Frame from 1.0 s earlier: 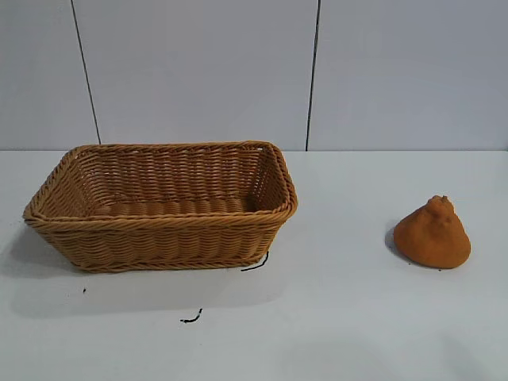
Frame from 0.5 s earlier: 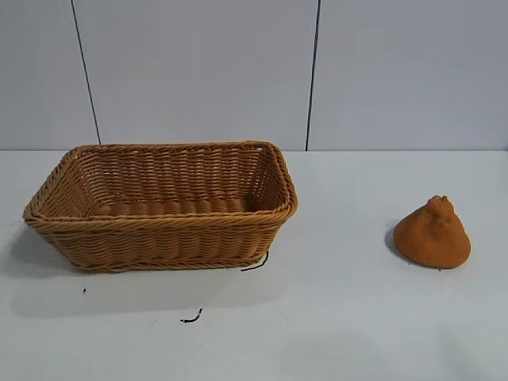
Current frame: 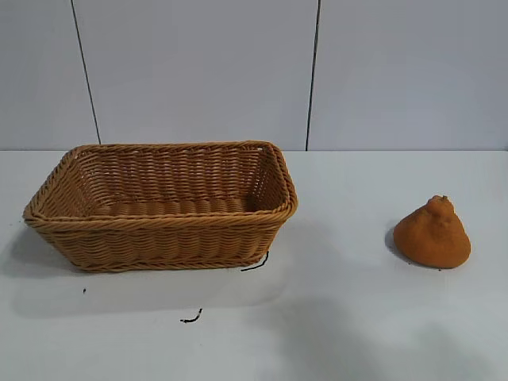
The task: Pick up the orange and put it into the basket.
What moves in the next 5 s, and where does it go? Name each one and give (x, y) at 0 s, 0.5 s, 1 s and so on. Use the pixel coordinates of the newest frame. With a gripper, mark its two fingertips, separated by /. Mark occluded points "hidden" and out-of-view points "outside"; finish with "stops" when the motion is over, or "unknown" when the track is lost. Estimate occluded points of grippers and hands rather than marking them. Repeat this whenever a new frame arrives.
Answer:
orange plush fruit: (433, 234) (433, 234) (433, 234) (434, 235) (434, 227) (427, 198) (370, 94) (255, 74) (186, 152) (174, 203) (165, 208)
black robot gripper: outside (485, 120)/(506, 123) (425, 154)/(494, 157) (396, 195)/(463, 195) (398, 226)/(453, 221) (415, 199)/(429, 192) (357, 96)/(369, 88) (243, 81)/(253, 73) (171, 147)/(200, 138) (171, 167)/(237, 155) (274, 107)/(338, 99)

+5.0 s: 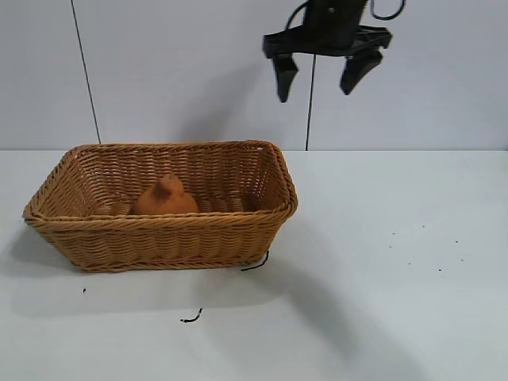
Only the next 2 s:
black robot gripper: (283, 102)/(346, 94) (391, 94)/(458, 96) outside outside outside

